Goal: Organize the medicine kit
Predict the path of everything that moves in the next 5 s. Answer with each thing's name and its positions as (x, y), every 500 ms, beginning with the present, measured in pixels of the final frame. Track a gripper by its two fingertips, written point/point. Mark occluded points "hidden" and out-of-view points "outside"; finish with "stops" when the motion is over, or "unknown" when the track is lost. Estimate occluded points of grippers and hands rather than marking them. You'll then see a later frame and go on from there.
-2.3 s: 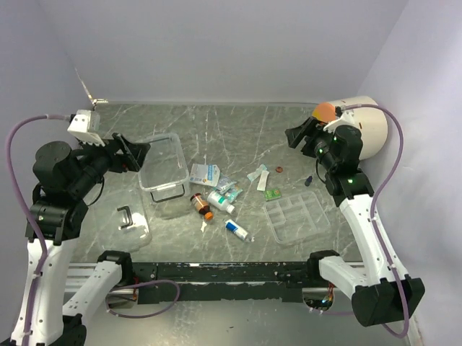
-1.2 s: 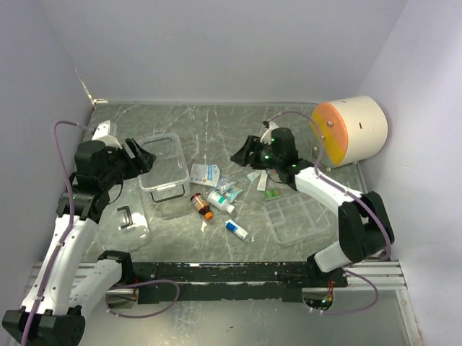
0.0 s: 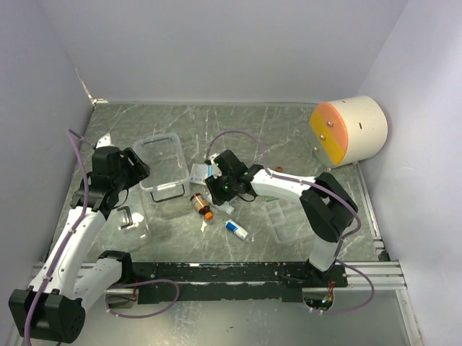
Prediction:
white bottle with green label: (220, 202) (219, 201) (219, 195) (212, 168) (202, 157) (196, 158) (187, 150) (181, 145) hidden hidden hidden
robot's left gripper: (132, 175)/(148, 167) (132, 176)/(148, 167) (134, 174)/(151, 166) (158, 162)/(172, 159) (183, 165)/(194, 164) (192, 163)/(200, 160) (188, 159)/(195, 160) (167, 135)/(176, 144) (161, 151)/(166, 162) (158, 150)/(162, 161) (160, 145)/(164, 156)
robot's right gripper: (214, 202)/(222, 196) (212, 200)/(221, 194) (212, 198)/(220, 193) (207, 158)/(215, 158) (197, 151)/(202, 156) (192, 151)/(197, 157) (195, 142)/(202, 154) (226, 125)/(236, 133) (231, 133)/(241, 141) (230, 136)/(241, 143) (230, 137)/(240, 144)

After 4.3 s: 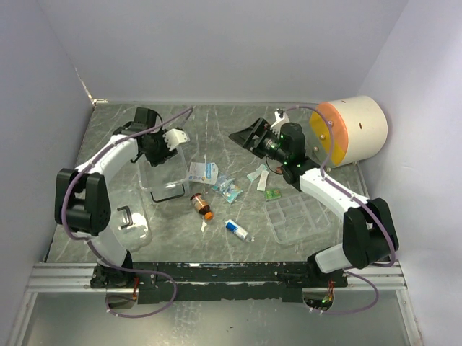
brown bottle with orange cap: (201, 206) (201, 206) (201, 206) (201, 206) (201, 206) (201, 206) (201, 206) (201, 206) (201, 206) (202, 203) (205, 197)
robot's left gripper: (159, 152)/(164, 162) (159, 148)/(163, 158) (160, 142)/(167, 158) (162, 146)/(166, 154) (157, 150)/(161, 158) (161, 149)/(163, 154) (161, 138)/(170, 149) (128, 110)/(150, 116) (100, 133)/(130, 128) (113, 145)/(139, 139) (130, 150)/(153, 147)
robot's right gripper: (231, 136)/(241, 143) (230, 137)/(240, 144) (230, 137)/(240, 144) (230, 137)/(241, 144) (231, 139)/(241, 146) (231, 140)/(242, 147) (232, 142)/(243, 149) (225, 153)/(239, 156) (204, 203)/(220, 198) (205, 221)/(217, 215) (204, 215)/(210, 212)

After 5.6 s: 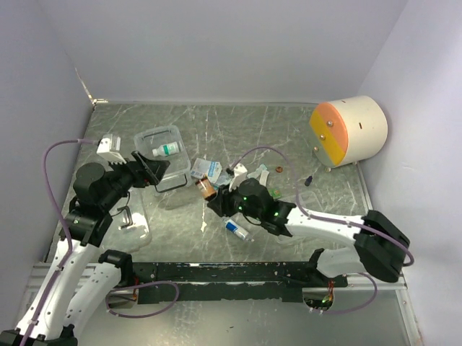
brown bottle with orange cap: (207, 190) (192, 164) (185, 158) (182, 159) (175, 155) (167, 152) (164, 160) (164, 159) (165, 154) (166, 155) (168, 158)
robot's left gripper: (150, 162)/(168, 161) (170, 153)/(180, 153) (175, 156)/(183, 156) (180, 161)/(187, 160) (173, 156)/(182, 160) (164, 137)/(173, 145) (162, 155)/(168, 165) (165, 156)/(169, 165) (164, 150)/(168, 159) (166, 146)/(172, 158) (166, 149)/(172, 163)
robot's right gripper: (209, 204)/(214, 201) (191, 173)/(196, 170) (182, 173)/(187, 170) (180, 175)/(185, 173) (183, 170)/(195, 167) (219, 162)/(231, 162) (225, 162)/(237, 163) (228, 162)/(240, 163) stops

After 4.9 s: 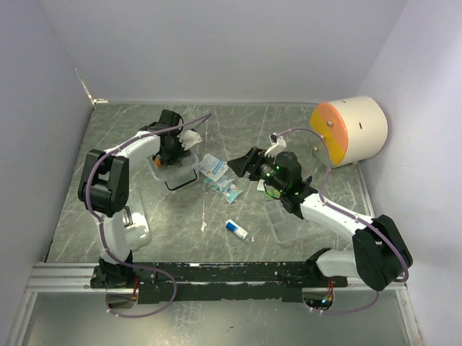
white and blue gauze packet: (213, 167) (213, 167) (214, 167) (214, 167) (214, 167) (214, 167) (214, 167) hidden hidden (218, 144) (214, 144)
robot's left gripper: (166, 149)/(172, 163) (167, 151)/(172, 159) (170, 149)/(175, 156) (167, 127)/(178, 138) (133, 111)/(161, 114) (126, 148)/(152, 146) (129, 148)/(153, 145) (127, 150)/(151, 146) (127, 149)/(151, 145) (133, 150)/(157, 146) (172, 143)/(189, 153)
robot's right gripper: (229, 162)/(241, 163) (229, 161)/(241, 163) (230, 163)/(242, 164) (231, 164)/(243, 166) (229, 159)/(241, 159) (220, 172)/(228, 166) (209, 177)/(216, 168) (205, 177)/(213, 167) (211, 170)/(212, 169) (223, 148)/(223, 148) (217, 149)/(218, 149)

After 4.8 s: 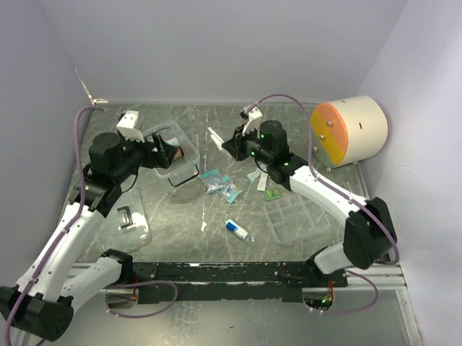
white and blue gauze packet: (218, 141) (209, 148) (205, 160) (202, 171) (201, 173) (200, 160) (191, 147) (175, 141) (173, 148) (175, 158) (176, 165)
robot's left gripper: (155, 144)/(176, 148) (182, 148)/(195, 162) (176, 153)/(189, 173) (187, 163)/(193, 182) (193, 171)/(194, 181) (195, 173)/(195, 173) (184, 153)/(184, 153) (174, 145)/(174, 145) (173, 154)/(173, 154) (182, 162)/(184, 161) (181, 167)/(189, 161)
robot's right gripper: (223, 145)/(223, 144) (210, 147)/(210, 147) (213, 161)/(213, 161) (213, 169)/(213, 169) (210, 170)/(210, 169) (210, 165)/(212, 156) (225, 139)/(242, 134) (235, 154)/(249, 155) (239, 155)/(252, 156) (240, 164)/(253, 164) (243, 165)/(256, 164)

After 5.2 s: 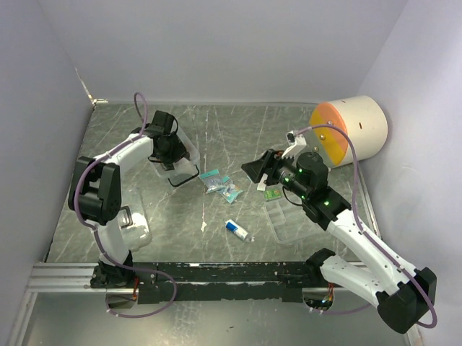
clear sachet with teal header: (212, 181) (212, 181) (212, 181) (212, 181) (212, 181) (212, 181) (212, 181) (213, 181) (215, 176) (211, 167) (199, 175)
robot's left gripper: (177, 168)/(189, 160) (169, 170)/(185, 163) (169, 165)/(183, 160) (165, 140)/(179, 139) (164, 174)/(176, 175) (165, 171)/(177, 172) (166, 172)/(178, 172) (165, 172)/(178, 172) (156, 172)/(177, 172) (183, 177)/(196, 176) (192, 179)/(196, 178)
robot's right gripper: (243, 165)/(257, 164) (245, 163)/(259, 163) (249, 159)/(265, 158) (247, 175)/(262, 176) (230, 180)/(242, 180) (213, 177)/(221, 176) (214, 180)/(221, 179) (212, 180)/(218, 178) (222, 181)/(224, 181) (210, 171)/(213, 170) (200, 179)/(203, 178)

